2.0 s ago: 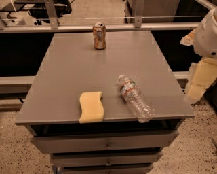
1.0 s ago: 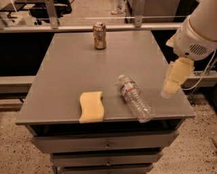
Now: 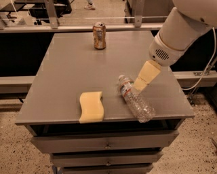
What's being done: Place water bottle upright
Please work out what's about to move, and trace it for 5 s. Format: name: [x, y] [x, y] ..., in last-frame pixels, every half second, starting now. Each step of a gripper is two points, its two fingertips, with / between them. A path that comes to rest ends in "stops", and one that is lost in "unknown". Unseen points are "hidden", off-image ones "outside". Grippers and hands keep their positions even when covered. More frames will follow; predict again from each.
clear plastic water bottle: [136, 99] [136, 99] [136, 99] [136, 99] [136, 99] [136, 99] [136, 99] [137, 91] [138, 82] [140, 74] [141, 65]
robot gripper with yellow fingers: [134, 92]/[155, 48] [132, 93]/[153, 49] [119, 96]/[147, 54] [108, 98]/[144, 61] [103, 98]/[150, 70] [106, 97]/[148, 77] [118, 96]/[138, 86] [120, 86]/[139, 77] [123, 77]/[140, 68] [125, 67]/[139, 59] [126, 57]/[135, 49]

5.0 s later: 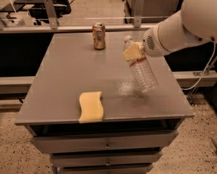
clear plastic water bottle: [141, 65] [137, 58] [135, 53] [132, 50] [130, 47] [127, 41] [126, 42] [125, 44] [126, 47] [126, 49] [126, 50]
robot gripper with yellow fingers: [126, 57]/[135, 49] [127, 49]/[132, 43] [125, 43]/[130, 39] [123, 40]/[129, 36] [121, 37]/[128, 33] [119, 34]/[129, 29] [117, 38]/[129, 30] [117, 40]/[129, 32] [119, 41]/[130, 34] [119, 43]/[130, 36] [120, 46]/[135, 36]

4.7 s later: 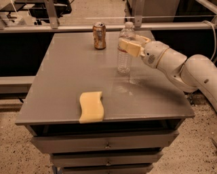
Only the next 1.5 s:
robot gripper with yellow fingers: [119, 44]/[130, 36] [121, 47]/[138, 35] [123, 50]/[146, 34] [124, 52]/[151, 33]

